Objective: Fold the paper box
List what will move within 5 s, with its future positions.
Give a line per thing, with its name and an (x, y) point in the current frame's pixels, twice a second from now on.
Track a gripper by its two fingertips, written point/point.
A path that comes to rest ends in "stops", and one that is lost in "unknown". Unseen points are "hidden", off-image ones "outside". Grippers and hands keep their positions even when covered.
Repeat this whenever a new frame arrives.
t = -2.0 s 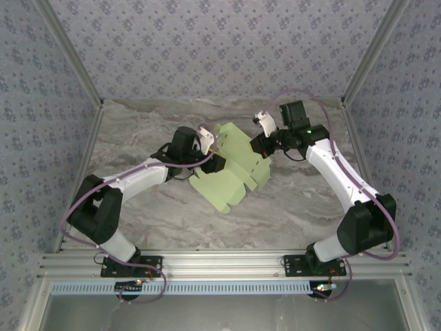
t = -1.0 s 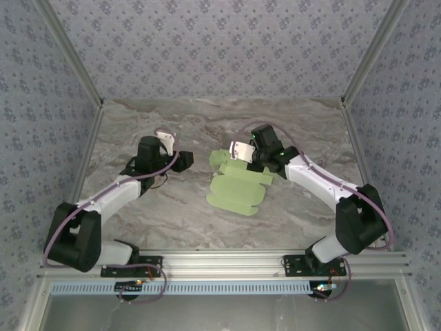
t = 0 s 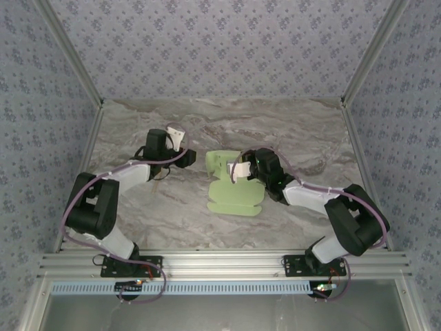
robot's left gripper: (187, 151)/(195, 154) (188, 150)/(196, 153) (191, 151)/(198, 154) (199, 158)/(205, 161) (208, 161)/(212, 165) (209, 161)/(214, 165) (213, 160)/(217, 165) stops

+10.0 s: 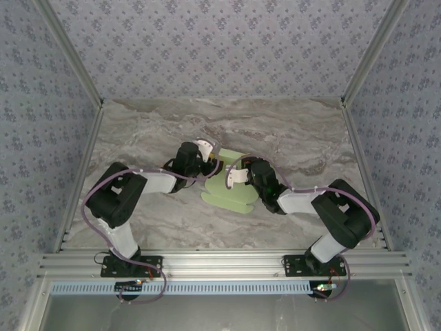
light green paper box: (232, 181) (232, 181) (231, 181) (230, 180) (228, 179) (225, 179) (223, 179) stops
robot's left gripper: (213, 156)/(222, 161) (215, 158)/(222, 161) (218, 158)/(223, 159) (220, 157)/(223, 158) (216, 156)/(219, 157) (213, 157)/(215, 158) (206, 156)/(209, 157) stops
robot's right gripper: (243, 157)/(243, 156) (243, 156)/(243, 156) (244, 156)/(244, 156) (244, 156)/(244, 156) (243, 160)/(243, 155) (238, 162)/(241, 152) (253, 155)/(266, 144) (238, 160)/(253, 154) (235, 160)/(252, 156) (230, 158)/(246, 157) (232, 159)/(244, 161)

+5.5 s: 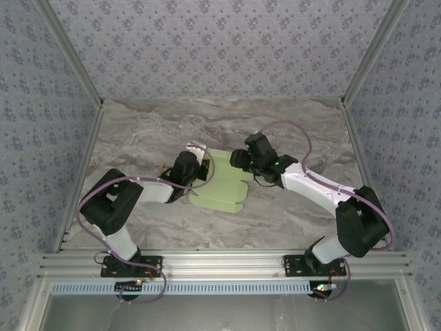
robot's right gripper: (235, 158)/(247, 162) (234, 157)/(244, 161) (235, 156)/(241, 159) (236, 157)/(250, 161) (234, 178)/(252, 180) (237, 179)/(256, 181) (235, 174)/(253, 177) (233, 174)/(246, 176) (230, 175)/(240, 176) (226, 176)/(236, 176) (226, 176)/(236, 176)

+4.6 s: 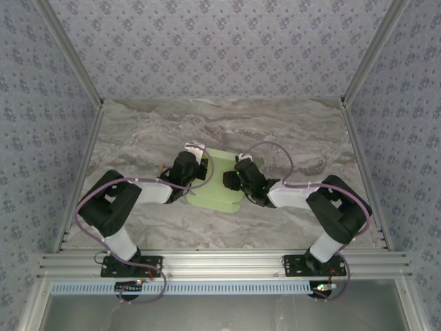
robot's right gripper: (226, 176)/(236, 176) (226, 176)/(236, 175) (230, 176)/(241, 175) (244, 173)/(256, 170) (277, 164)/(290, 166) (256, 167)/(266, 167) (246, 173)/(255, 170) (247, 179)/(256, 175) (249, 181)/(257, 179) (245, 176)/(252, 175) (243, 171)/(252, 169)

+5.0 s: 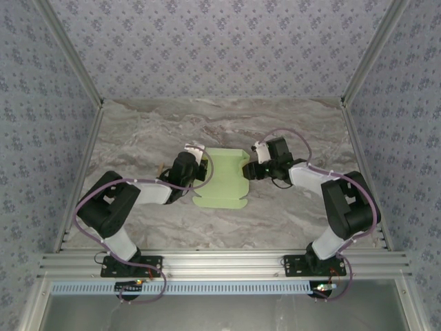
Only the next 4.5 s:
light green paper box: (221, 178) (222, 177) (222, 177) (222, 177) (225, 176) (225, 176) (222, 178) (217, 179) (210, 180) (203, 180)
robot's left gripper: (202, 159)/(205, 159) (202, 159)/(205, 159) (202, 158)/(205, 159) (202, 158)/(205, 159) (203, 158)/(206, 159) (205, 158)/(207, 159) (204, 159)/(207, 160) (202, 161)/(205, 161) (200, 157)/(202, 157) (190, 164)/(192, 165)
robot's right gripper: (243, 171)/(252, 169) (241, 170)/(248, 166) (238, 167)/(244, 162) (238, 163)/(244, 160) (242, 158)/(246, 157) (245, 158)/(248, 158) (236, 163)/(250, 160) (233, 168)/(249, 163) (247, 157)/(264, 153) (252, 156)/(269, 152)

